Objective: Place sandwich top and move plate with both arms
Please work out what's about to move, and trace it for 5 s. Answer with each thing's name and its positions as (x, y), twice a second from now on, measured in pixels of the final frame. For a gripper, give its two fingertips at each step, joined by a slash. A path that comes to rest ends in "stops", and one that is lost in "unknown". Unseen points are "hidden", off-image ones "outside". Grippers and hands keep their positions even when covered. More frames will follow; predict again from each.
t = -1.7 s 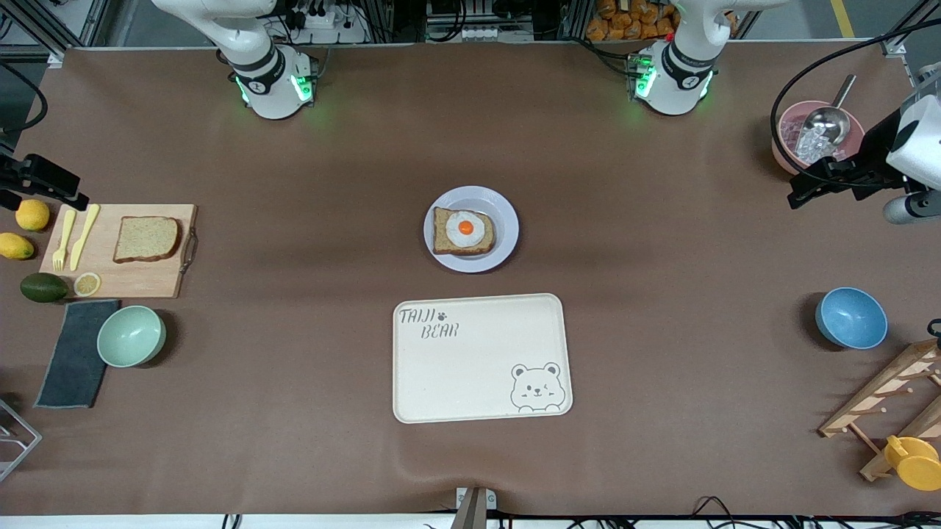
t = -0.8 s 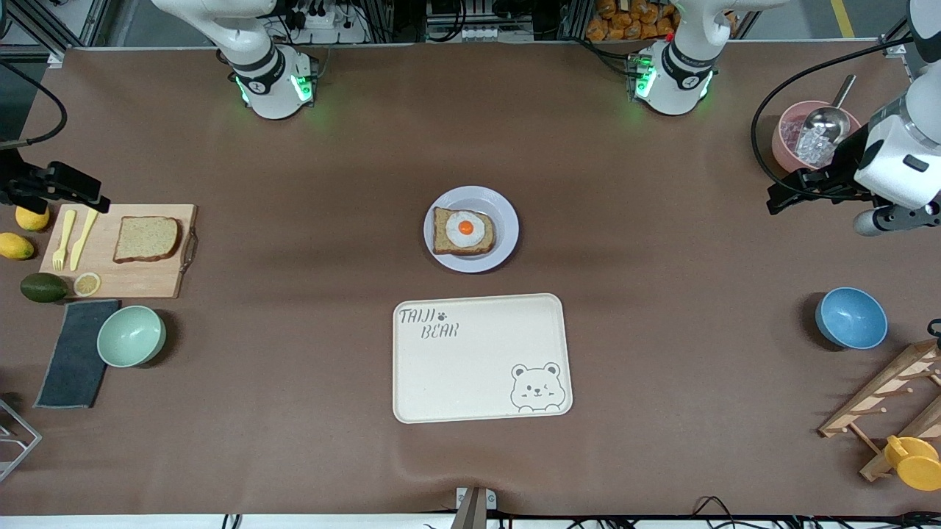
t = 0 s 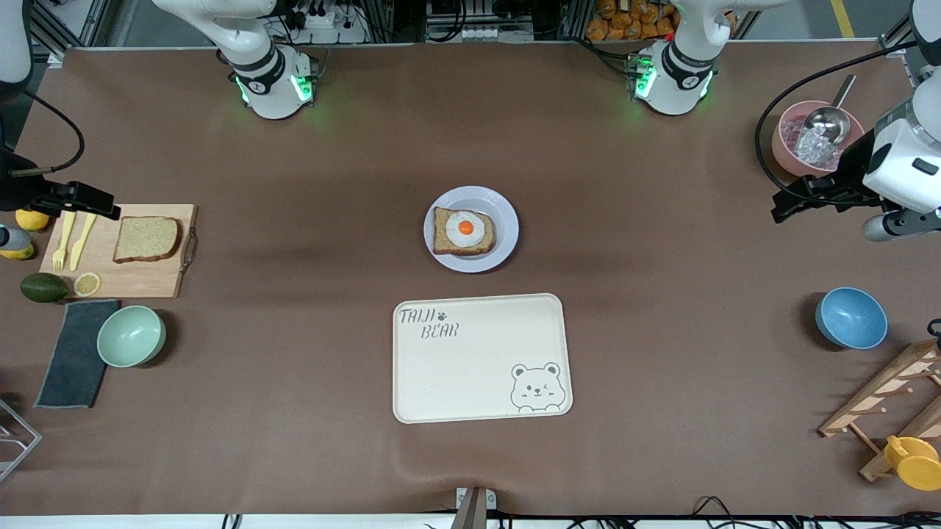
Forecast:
robot's left gripper: (777, 218)/(833, 208) (784, 219)/(840, 209) (792, 228)/(848, 218) (798, 233)/(854, 222) (792, 238)/(846, 227) stops
robot's right gripper: (62, 211)/(116, 214) (41, 210)/(90, 213) (43, 213)/(84, 213) (66, 220)/(98, 217) (93, 233)/(118, 228) (100, 236)/(122, 232) (110, 239)/(129, 236) (121, 243)/(132, 241) (124, 243)/(130, 241) (122, 245)/(124, 244) (119, 243)/(120, 242)

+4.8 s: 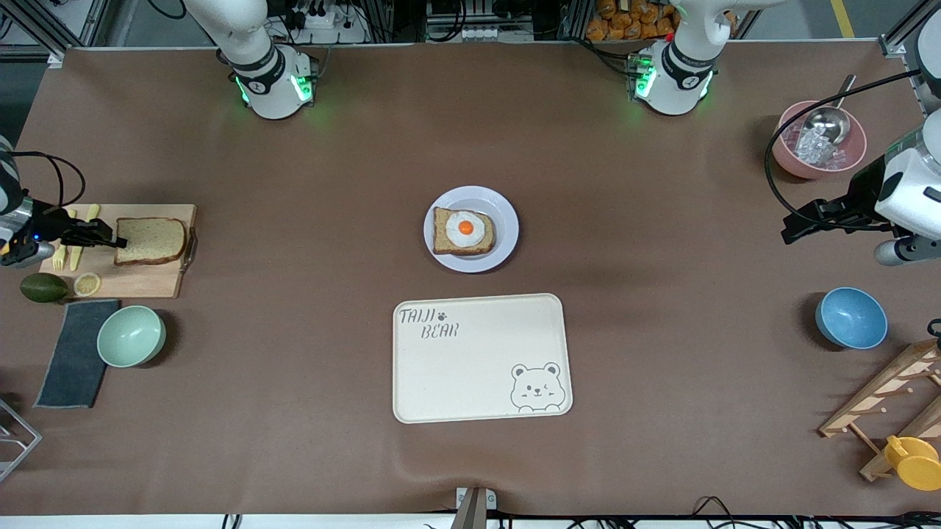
plain bread slice: (150, 241) (151, 236) (161, 238) (175, 246) (214, 251) (260, 253) (306, 253) (351, 249) (397, 245) (433, 238) (449, 227)
robot's right gripper: (121, 245)/(123, 244) (117, 241)/(119, 240) (126, 237)/(127, 236) (143, 249)/(144, 248) (186, 259)/(187, 258) (235, 265)/(236, 264) (280, 261)/(281, 260) (313, 259)/(314, 258) (383, 252)/(385, 252) (401, 240)/(402, 239) (424, 225)/(426, 225)

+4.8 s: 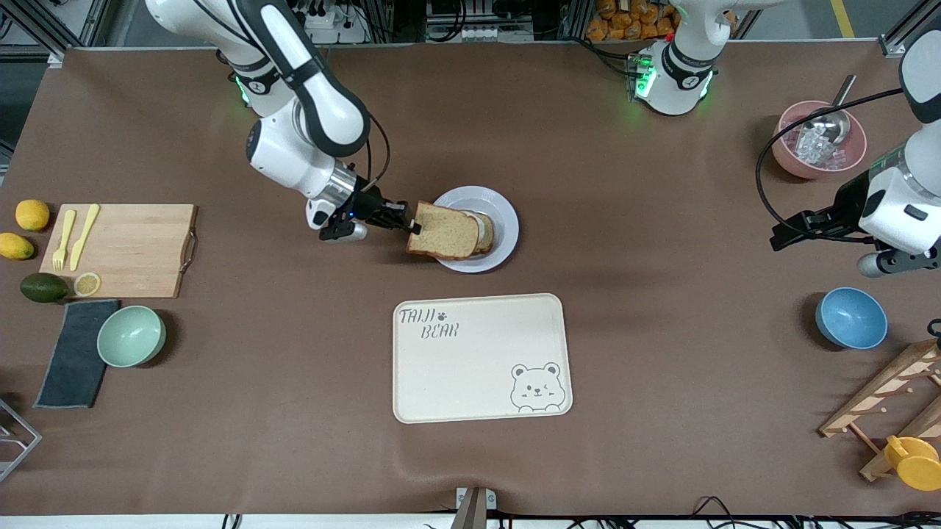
plain bread slice: (444, 231) (455, 222) (460, 223) (465, 224) stops
robot's left gripper: (775, 245)/(827, 235) (772, 248)/(823, 238) (770, 249)/(821, 239) (770, 249)/(821, 239) (770, 250)/(821, 240) (767, 250)/(817, 241) (757, 253)/(802, 243) (734, 259)/(769, 247) (686, 269)/(710, 257) (649, 266)/(662, 262) (616, 269)/(621, 267)
robot's right gripper: (417, 231)/(419, 230) (431, 220)/(433, 220) (437, 216)/(439, 216) (440, 221)/(442, 221) (440, 223)/(446, 223) (430, 226)/(450, 224) (423, 235)/(442, 233) (396, 253)/(414, 249) (292, 260)/(315, 257) (147, 259)/(181, 253) (64, 232)/(108, 225)

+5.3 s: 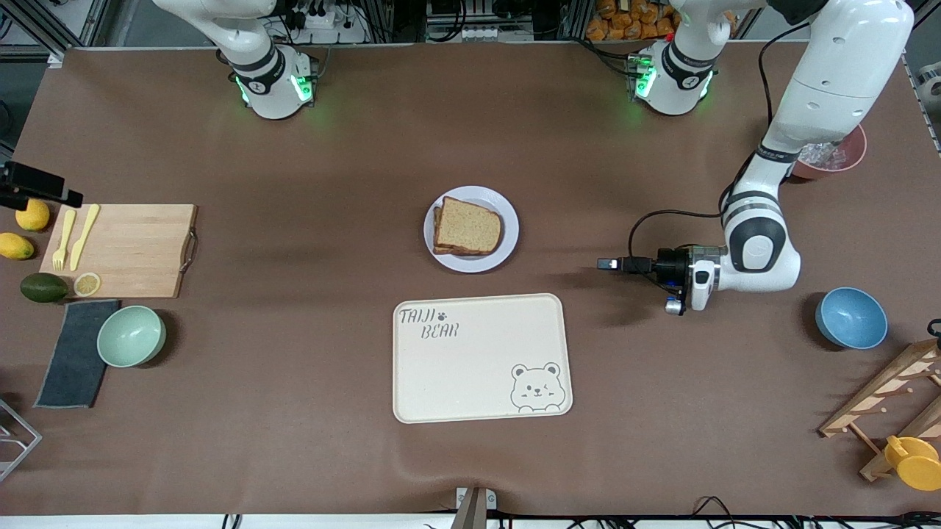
plain bread slice: (469, 225) (469, 225) (469, 225) (469, 225) (469, 225) (469, 225) (468, 228) (466, 233) (443, 255) (434, 262) (440, 284)
white round plate: (470, 229) (470, 229) (470, 229) (470, 229) (470, 229) (470, 229) (470, 231) (469, 234) (445, 256) (435, 264) (442, 283)
bread slice with fried egg: (463, 231) (463, 231) (463, 231) (463, 231) (463, 231) (463, 231) (462, 233) (461, 237) (438, 260) (428, 268) (434, 290)
robot's left gripper: (598, 264)/(602, 265) (573, 246)/(576, 255) (543, 241)/(545, 252) (527, 240)/(530, 249) (518, 236)/(522, 246) (509, 234)/(513, 243) (505, 235)/(507, 238) (504, 240)/(504, 241) (482, 261)/(482, 262) (474, 262)/(474, 262) (484, 282)/(484, 283)
robot's right gripper: (30, 205)/(80, 202) (26, 181)/(84, 177) (25, 195)/(85, 191) (19, 202)/(83, 199) stops

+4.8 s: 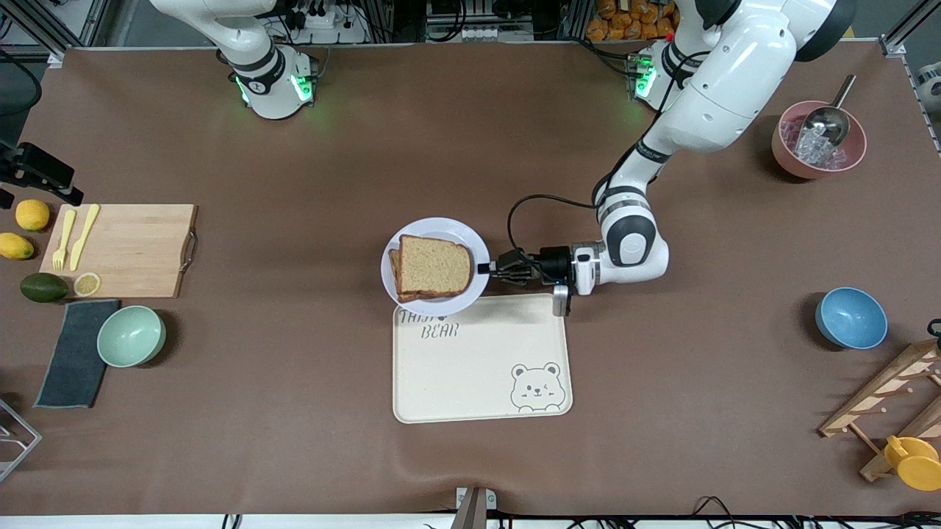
plain bread slice: (434, 266) (449, 305) (463, 332) (472, 353) (480, 354) (489, 355) (500, 356) stops
white round plate: (435, 267) (450, 301) (463, 325) (473, 347) (483, 348) (490, 349) (499, 350) stops
bread slice with fried egg: (428, 272) (442, 309) (455, 335) (466, 356) (474, 357) (482, 357) (492, 357) stops
robot's left gripper: (478, 269)/(478, 269) (495, 302)/(495, 303) (509, 322)/(509, 322) (513, 343)/(514, 343) (522, 344)/(522, 344) (530, 346)/(530, 346) (543, 345)/(551, 349) (562, 345)/(581, 347) (615, 328)/(646, 329) (687, 291)/(731, 296) (771, 255)/(831, 258)

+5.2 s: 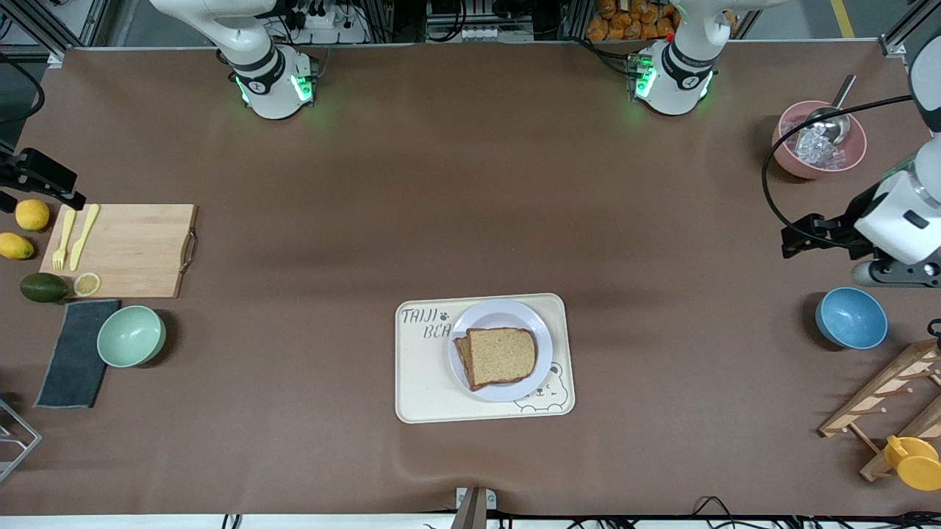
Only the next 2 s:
robot's left gripper: (786, 253)/(847, 254) (813, 221)/(877, 218) (820, 201)/(883, 196) (821, 202)/(884, 197) (813, 202)/(875, 198)

